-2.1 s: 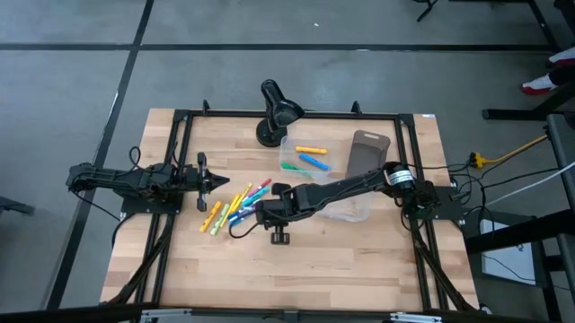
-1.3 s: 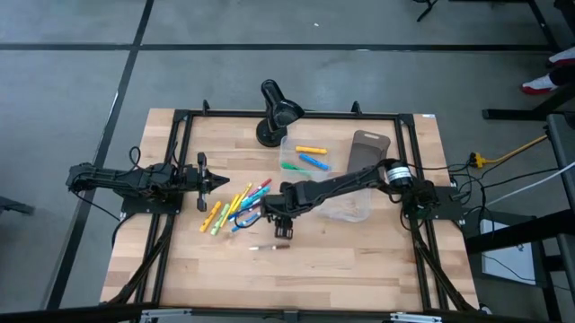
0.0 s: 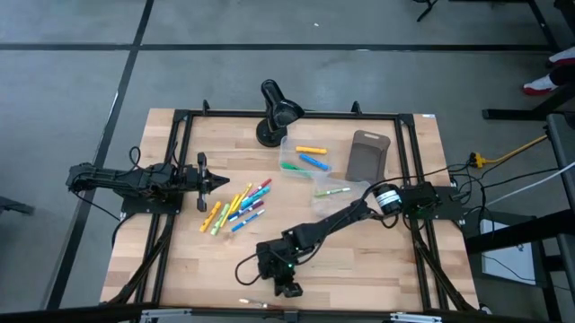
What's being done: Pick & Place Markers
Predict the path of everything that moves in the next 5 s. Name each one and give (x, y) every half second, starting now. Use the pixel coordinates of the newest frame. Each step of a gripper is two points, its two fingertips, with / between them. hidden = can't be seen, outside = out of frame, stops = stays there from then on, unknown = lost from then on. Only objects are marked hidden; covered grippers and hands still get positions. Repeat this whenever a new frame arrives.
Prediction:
robot's left gripper: (230, 181)/(230, 181) (230, 180)/(230, 181) (230, 180)/(230, 181) (230, 181)/(230, 181) (230, 181)/(230, 181) (230, 180)/(230, 181) (230, 180)/(230, 181) (229, 173)/(229, 174) (247, 179)/(247, 183) (254, 184)/(254, 188) (252, 185)/(252, 189)
robot's right gripper: (276, 297)/(276, 297) (279, 277)/(278, 277) (286, 272)/(286, 272) (290, 249)/(290, 249) (270, 198)/(269, 194) (267, 201)/(265, 187) (272, 204)/(272, 191) (296, 199)/(296, 185) (335, 199)/(332, 184) (357, 198)/(354, 183) (363, 201)/(360, 186)

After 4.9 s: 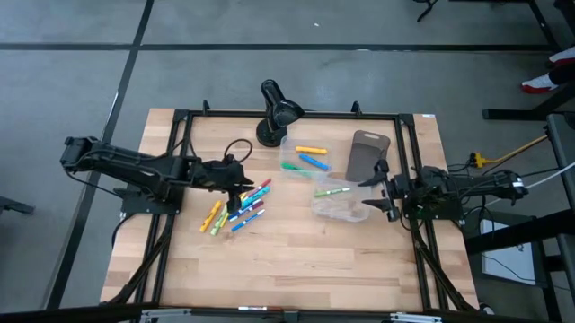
white marker with brown cap: (261, 308) (261, 308) (261, 308) (261, 308) (261, 308) (261, 308) (263, 308) (268, 308) (277, 309) stops
robot's left gripper: (253, 184)/(254, 188) (247, 194)/(248, 198) (256, 224)/(255, 228) (257, 266)/(255, 270) (256, 306)/(253, 310) (250, 321)/outside (253, 315)/(250, 320) (257, 298)/(256, 302) (261, 281)/(260, 286) (259, 315)/(257, 320) outside

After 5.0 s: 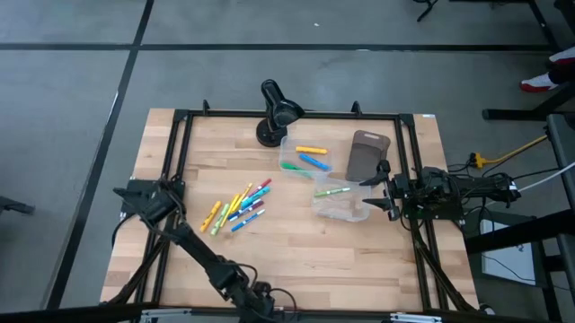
white marker with brown cap: (277, 309) (277, 309) (281, 309) (281, 309) (281, 309) (283, 308) (286, 308) stops
robot's left gripper: outside (261, 314)/(259, 318) (264, 312)/(262, 317) (267, 316)/(265, 321) (266, 318)/(265, 321) (269, 307)/(268, 311) (269, 275)/(269, 275) (273, 279)/(273, 279) (290, 294)/(288, 302) (285, 278)/(282, 290) (254, 237)/(253, 246)

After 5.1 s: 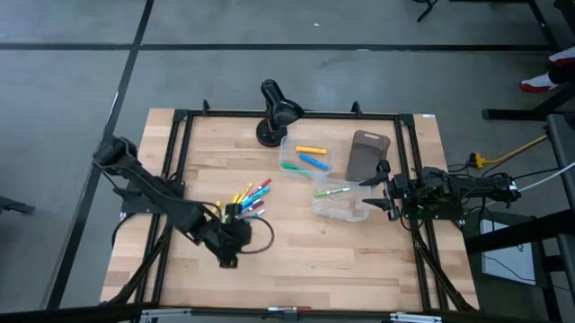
white marker with blue cap: (248, 221) (248, 221) (248, 221) (248, 221) (250, 221) (259, 217) (280, 213) (295, 204) (306, 200) (318, 195) (329, 196)
robot's left gripper: (250, 233)/(249, 242) (242, 223)/(244, 231) (245, 217)/(248, 224) (245, 218)/(247, 223) (246, 219)/(247, 221) (256, 217)/(256, 219) (283, 214)/(284, 216) (292, 203)/(292, 204) (302, 190)/(302, 192) (313, 192)/(314, 194) (330, 194)/(330, 196)

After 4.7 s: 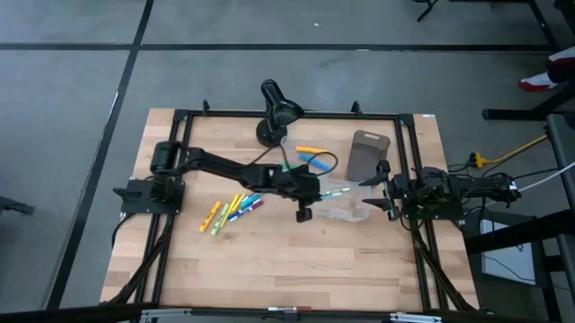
white marker with blue cap: (323, 197) (332, 194) (339, 193) (341, 197) (341, 201) (337, 213) stops
robot's left gripper: (321, 197)/(321, 198) (334, 191)/(334, 193) (339, 193)/(339, 195) (341, 196)/(341, 198) (341, 196)/(341, 200) (340, 194)/(339, 202) (310, 187)/(310, 195) (282, 193)/(282, 200) (259, 199)/(261, 205) (246, 208)/(248, 214) (247, 211)/(249, 215)

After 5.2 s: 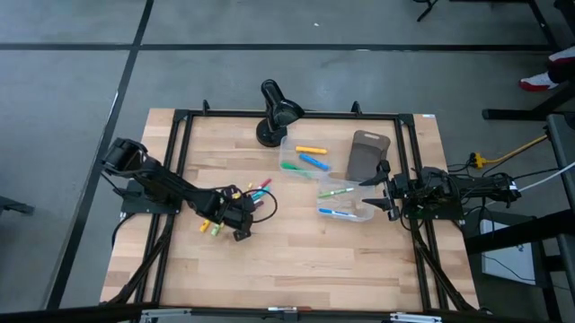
white marker with purple cap: (247, 211) (249, 214) (250, 214) (261, 209) (276, 205) (289, 199) (303, 194) (317, 191) (337, 193) (339, 193) (342, 192)
robot's left gripper: (247, 211)/(249, 215) (248, 212)/(249, 216) (249, 213)/(249, 214) (261, 211)/(261, 212) (275, 203)/(275, 205) (290, 200)/(290, 202) (303, 192)/(303, 193) (319, 192)/(319, 193) (339, 193)/(339, 195) (345, 192)/(344, 194) (345, 190)/(345, 192)

